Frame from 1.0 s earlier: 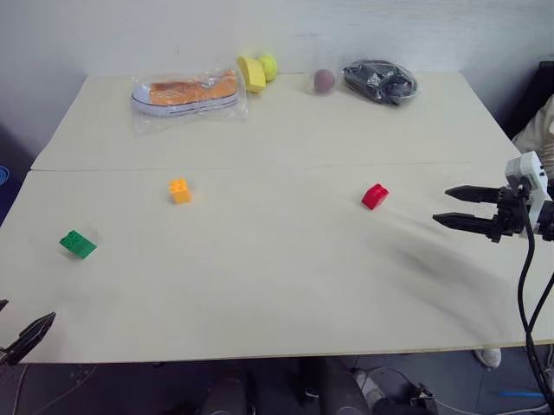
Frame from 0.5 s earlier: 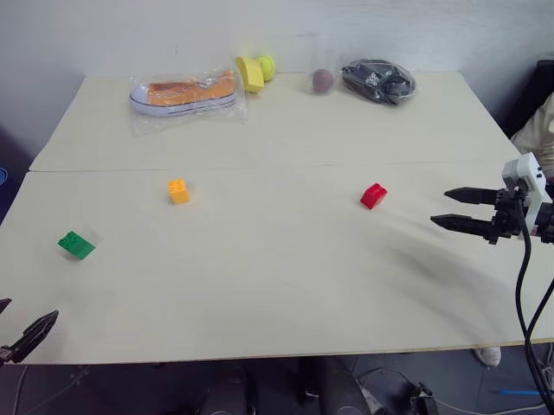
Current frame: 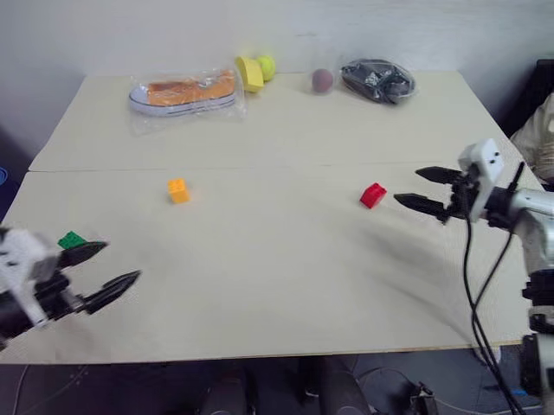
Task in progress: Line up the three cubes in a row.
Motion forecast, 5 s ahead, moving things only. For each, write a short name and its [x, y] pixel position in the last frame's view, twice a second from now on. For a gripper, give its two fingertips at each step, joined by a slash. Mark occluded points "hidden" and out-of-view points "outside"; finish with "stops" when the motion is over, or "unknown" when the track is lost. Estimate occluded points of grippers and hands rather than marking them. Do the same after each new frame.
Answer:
red cube: [374, 196] [374, 196] [358, 227] [338, 265] [332, 288] [332, 288] [332, 288] [332, 288] [333, 288] [337, 289] [341, 290]
green cube: [77, 245] hidden hidden hidden hidden [77, 245] [71, 248] [72, 250] [132, 259] [236, 275] [271, 288]
orange cube: [178, 191] [178, 191] [178, 191] [178, 191] [178, 191] [178, 191] [175, 192] [174, 192] [176, 192] [182, 190] [189, 188]
left gripper: [108, 244]/[141, 271] [209, 219]/[222, 266] [231, 228]/[236, 278] [249, 242]/[247, 295] [251, 252]/[246, 305] [88, 246]/[120, 270] [67, 232]/[97, 254] [71, 231]/[93, 247] [141, 250]/[150, 265] [247, 268]/[249, 288] [279, 281]/[280, 300]
right gripper: [415, 172]/[393, 195] [386, 176]/[361, 193] [360, 213]/[346, 234] [333, 252]/[331, 279] [322, 275]/[328, 304] [329, 230]/[337, 273] [329, 213]/[337, 261] [332, 205]/[339, 256] [340, 214]/[348, 265] [351, 239]/[362, 290] [359, 252]/[369, 304]

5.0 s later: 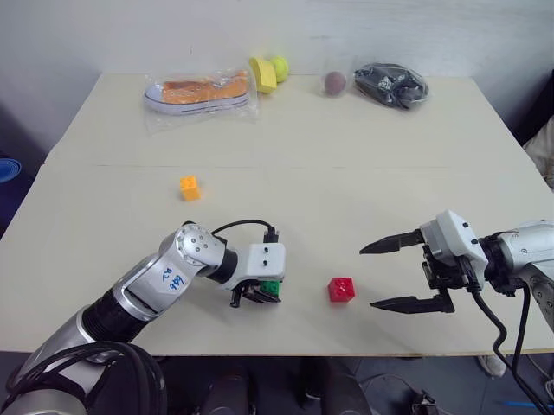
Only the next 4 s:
orange cube: [190, 188] [187, 188] [188, 188] [189, 187] [191, 188] [198, 201] [211, 271] [213, 276] [215, 281]
left gripper: [280, 283]/[281, 301] [260, 249]/[264, 281] [197, 198]/[209, 232] [192, 186]/[204, 216] [190, 179]/[199, 203] [198, 195]/[203, 212] [211, 261]/[206, 284] [196, 258]/[190, 289] [181, 254]/[173, 294]
right gripper: [359, 252]/[370, 304] [358, 248]/[367, 299] [356, 242]/[362, 292] [355, 241]/[358, 290] [358, 238]/[358, 289] [360, 248]/[361, 299] [365, 261]/[371, 314] [374, 258]/[380, 309] [383, 256]/[390, 305]

